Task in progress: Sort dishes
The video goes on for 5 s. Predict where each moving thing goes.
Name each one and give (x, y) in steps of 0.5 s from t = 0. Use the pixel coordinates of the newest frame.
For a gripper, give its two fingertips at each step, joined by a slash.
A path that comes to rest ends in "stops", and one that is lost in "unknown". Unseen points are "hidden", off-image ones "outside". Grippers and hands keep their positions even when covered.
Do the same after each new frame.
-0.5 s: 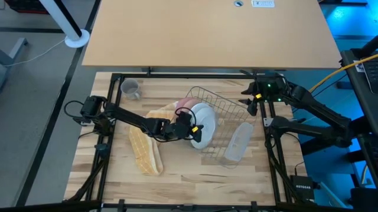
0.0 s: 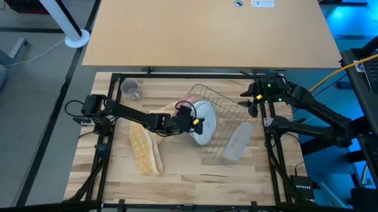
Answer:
robot's left gripper: (202, 118)/(204, 119) (203, 109)/(206, 110) (202, 116)/(204, 118) (198, 116)/(201, 118) (191, 110)/(193, 113) (166, 102)/(168, 105) (151, 112)/(153, 116) (145, 114)/(146, 116) (146, 114)/(148, 117) (146, 113)/(147, 116) (140, 106)/(142, 109)
robot's right gripper: (239, 103)/(241, 96) (239, 103)/(241, 96) (239, 103)/(241, 96) (239, 103)/(241, 96) (241, 102)/(243, 95) (256, 107)/(257, 99) (256, 114)/(256, 107) (242, 110)/(242, 104) (236, 113)/(236, 107) stops

